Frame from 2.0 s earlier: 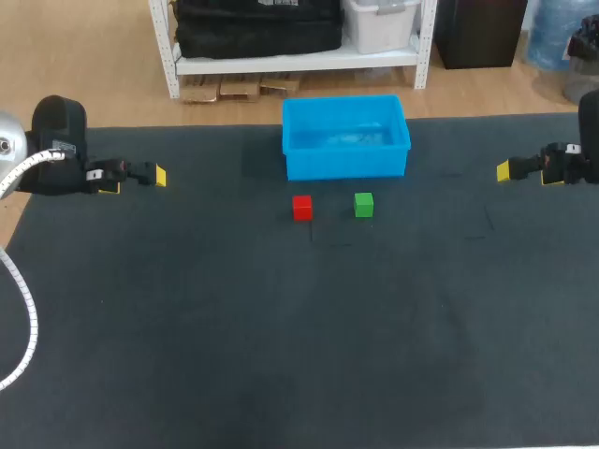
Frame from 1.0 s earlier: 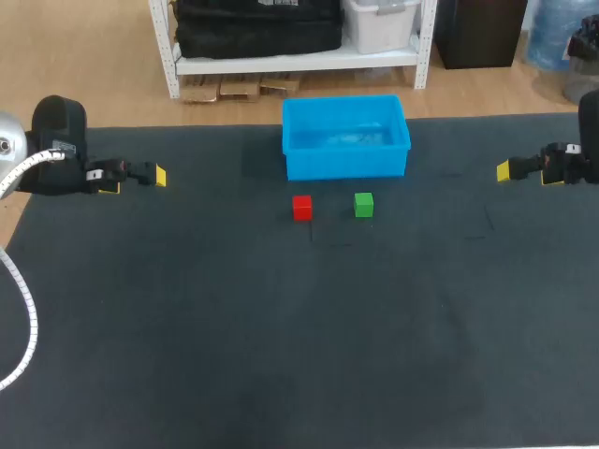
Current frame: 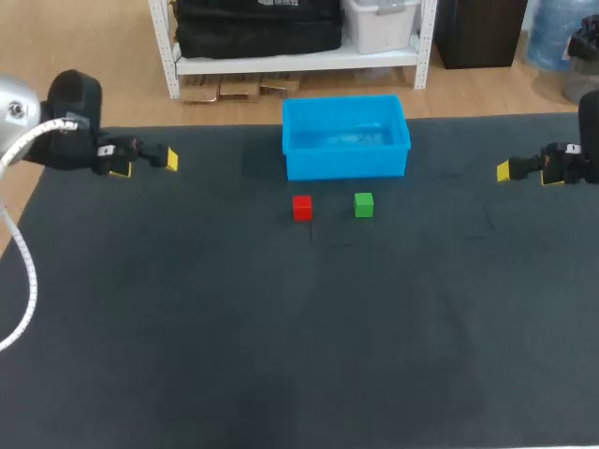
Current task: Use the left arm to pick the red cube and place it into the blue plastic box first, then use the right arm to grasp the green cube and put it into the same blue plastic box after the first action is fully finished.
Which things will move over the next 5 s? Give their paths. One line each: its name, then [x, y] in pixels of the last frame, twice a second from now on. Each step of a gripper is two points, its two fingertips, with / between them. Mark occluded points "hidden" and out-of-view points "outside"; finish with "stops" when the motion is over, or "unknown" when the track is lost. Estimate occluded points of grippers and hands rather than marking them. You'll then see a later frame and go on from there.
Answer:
robot's left gripper: [129, 171]/[172, 166] [159, 159]/[204, 155] [188, 148]/[233, 143] [191, 146]/[236, 142] [219, 149]/[267, 141] [228, 151]/[278, 145] [243, 146]/[295, 143] [253, 145]/[306, 144] [261, 148]/[314, 149] [269, 151]/[322, 151] [274, 158]/[327, 156]

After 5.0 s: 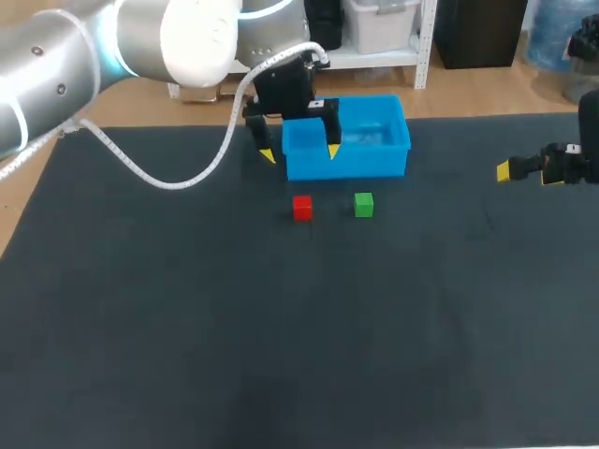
robot's left gripper: [274, 158]/[327, 156] [273, 171]/[326, 169] [275, 180]/[327, 178] [278, 190]/[329, 188] [278, 198]/[328, 196] [275, 208]/[324, 206] [277, 208]/[326, 207] [278, 208]/[327, 207] [275, 213]/[323, 211] [273, 216]/[321, 214] [287, 216]/[308, 216]

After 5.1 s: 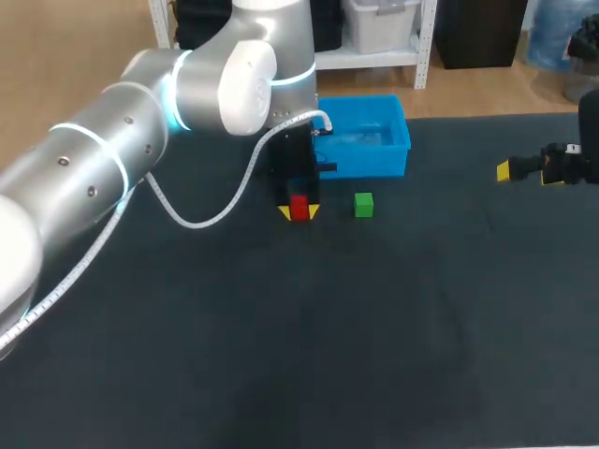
red cube: [299, 208] [300, 203] [298, 192] [296, 181] [298, 166] [299, 147] [300, 126] [300, 105] [300, 91] [300, 77] [304, 74]
robot's left gripper: [289, 216]/[306, 216] [290, 210]/[306, 210] [288, 199]/[305, 198] [286, 191]/[303, 191] [288, 175]/[305, 175] [290, 156]/[308, 156] [292, 136]/[310, 136] [292, 113]/[310, 115] [291, 100]/[308, 102] [292, 84]/[310, 87] [298, 79]/[315, 83]

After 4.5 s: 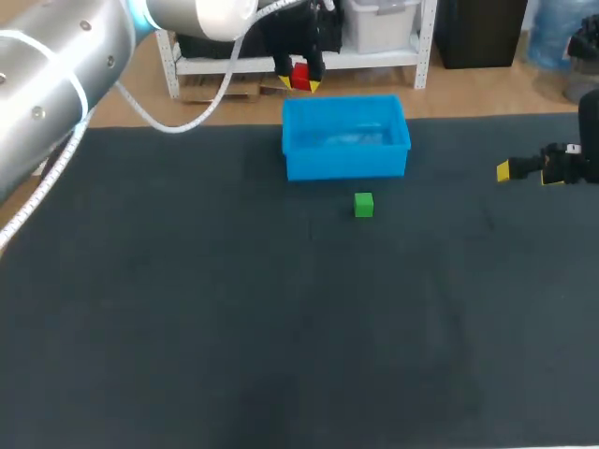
red cube: [300, 77] [304, 74] [307, 70] [311, 67] [316, 69] [318, 74] [321, 99] [326, 148] stops
robot's left gripper: [292, 84]/[310, 87] [298, 79]/[315, 83] [299, 78]/[316, 81] [304, 74]/[321, 77] [312, 74]/[328, 78] [311, 80]/[327, 84] [314, 87]/[330, 90] [305, 86]/[338, 93] [298, 84]/[343, 94] [290, 88]/[336, 96] [281, 84]/[327, 89]

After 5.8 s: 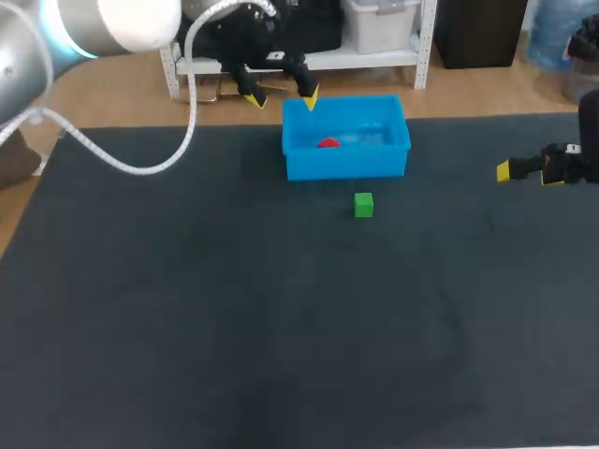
robot's left gripper: [262, 104]/[308, 107] [261, 114]/[305, 114] [257, 119]/[299, 118] [245, 130]/[287, 129] [240, 137]/[281, 137] stops
robot's right gripper: [499, 177]/[541, 180] [499, 177]/[541, 180] [499, 177]/[541, 180] [499, 177]/[541, 180] [499, 177]/[541, 180] [499, 177]/[541, 180] [476, 182]/[517, 183] [450, 176]/[493, 171] [432, 175]/[477, 168] [416, 172]/[466, 163] [407, 176]/[459, 166]

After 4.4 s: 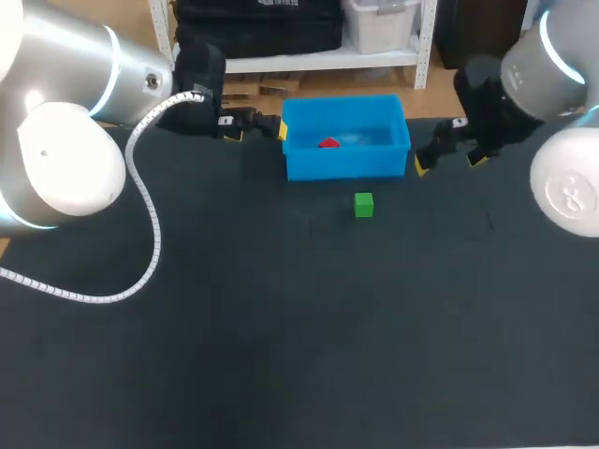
robot's right gripper: [420, 172]/[468, 163] [408, 176]/[460, 165] [399, 171]/[453, 165] [390, 174]/[444, 168] [376, 170]/[430, 164] [364, 167]/[418, 162] [355, 170]/[408, 166] [347, 171]/[400, 166] [344, 175]/[396, 171] [347, 186]/[398, 182] [342, 196]/[393, 191]

